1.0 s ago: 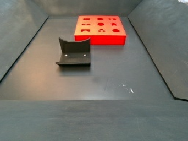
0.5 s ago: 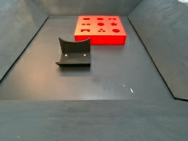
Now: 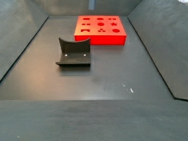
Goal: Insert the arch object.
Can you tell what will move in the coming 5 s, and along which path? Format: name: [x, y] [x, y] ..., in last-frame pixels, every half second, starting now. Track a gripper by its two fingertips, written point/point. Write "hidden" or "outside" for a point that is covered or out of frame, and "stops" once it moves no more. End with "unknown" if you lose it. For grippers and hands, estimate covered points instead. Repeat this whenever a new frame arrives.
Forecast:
blue arch block: [92, 0] [89, 6] [91, 11] [87, 6] [83, 0] [80, 4] [80, 11] [83, 14] [85, 18] stops
robot gripper: outside [92, 4]/[88, 3] [93, 9]/[90, 8] outside outside [79, 2]/[79, 1] [79, 9]/[80, 8] [82, 13]/[83, 11] [85, 17]/[85, 15] stops

